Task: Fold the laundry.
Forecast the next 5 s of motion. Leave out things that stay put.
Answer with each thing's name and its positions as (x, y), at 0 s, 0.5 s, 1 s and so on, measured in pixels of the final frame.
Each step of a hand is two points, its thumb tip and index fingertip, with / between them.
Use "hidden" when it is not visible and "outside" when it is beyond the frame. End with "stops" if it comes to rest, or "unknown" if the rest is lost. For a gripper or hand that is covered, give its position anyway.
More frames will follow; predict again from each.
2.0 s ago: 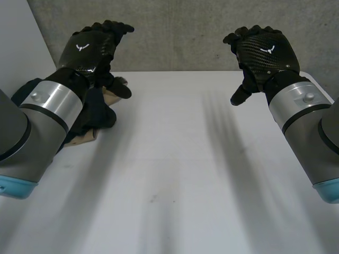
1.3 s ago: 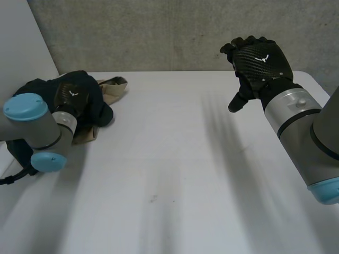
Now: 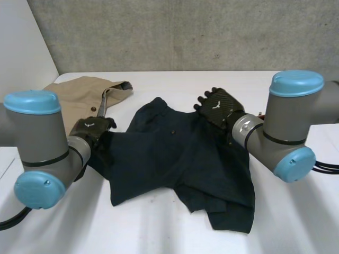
dark navy shorts: (181, 158) (182, 141) (170, 142) (160, 143) (168, 128) (184, 141) (181, 69) (182, 98) (187, 119) (191, 130) (196, 142)
left robot hand: (108, 156)/(115, 126) (110, 105)/(113, 89) (118, 95)/(122, 79) (126, 94)/(133, 75) (126, 91)/(136, 69) (125, 75)/(133, 56) outside (148, 135)/(155, 122) (140, 148)/(147, 133) (130, 164)/(137, 148) (122, 177)/(130, 159)
right robot hand: (212, 130)/(195, 107) (207, 102)/(197, 88) (210, 103)/(195, 75) (213, 102)/(193, 63) (211, 69)/(198, 50) (238, 80)/(225, 64) outside (230, 121)/(221, 106) (240, 134)/(230, 119) (252, 151)/(241, 134) (263, 167)/(251, 149)

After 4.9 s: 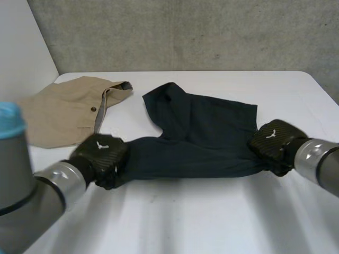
dark navy shorts: (195, 139) (198, 153) (198, 158) (199, 146) (201, 147) (200, 83) (193, 53) (186, 145) (183, 173) (181, 182) (181, 182)
left robot hand: (122, 177)/(129, 160) (122, 178)/(134, 159) (127, 189)/(140, 163) (121, 167)/(133, 145) (127, 142)/(137, 125) outside outside (125, 188)/(133, 175) (134, 172)/(153, 138) (156, 138)/(176, 101) (178, 127)/(186, 114)
right robot hand: (262, 164)/(250, 147) (266, 176)/(254, 158) (264, 181)/(252, 164) (276, 160)/(263, 143) (277, 132)/(263, 117) outside outside (249, 169)/(239, 156) (254, 207)/(244, 194) (252, 221)/(242, 208) (250, 221)/(240, 209)

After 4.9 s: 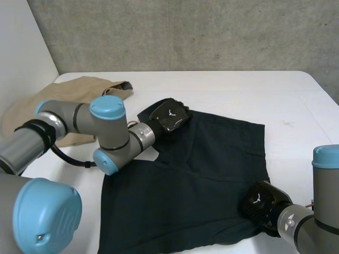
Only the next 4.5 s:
dark navy shorts: (181, 182) (181, 180) (181, 179) (181, 179) (184, 176) (185, 175) (191, 180) (200, 163) (201, 150) (197, 151)
left robot hand: (181, 128)/(189, 114) (166, 122)/(172, 111) (142, 130)/(147, 117) (138, 143)/(142, 130) (128, 198)/(137, 180) (124, 229)/(134, 211) (131, 215)/(141, 197) (149, 146)/(157, 130) (155, 121)/(163, 97) (149, 140)/(161, 100)
right robot hand: (250, 221)/(240, 209) (250, 221)/(241, 209) (249, 222)/(239, 210) (250, 222)/(240, 210) (255, 204)/(245, 190) (259, 196)/(249, 181) (270, 202)/(258, 186) (268, 160)/(258, 146) (262, 150)/(253, 125) (261, 183)/(252, 139)

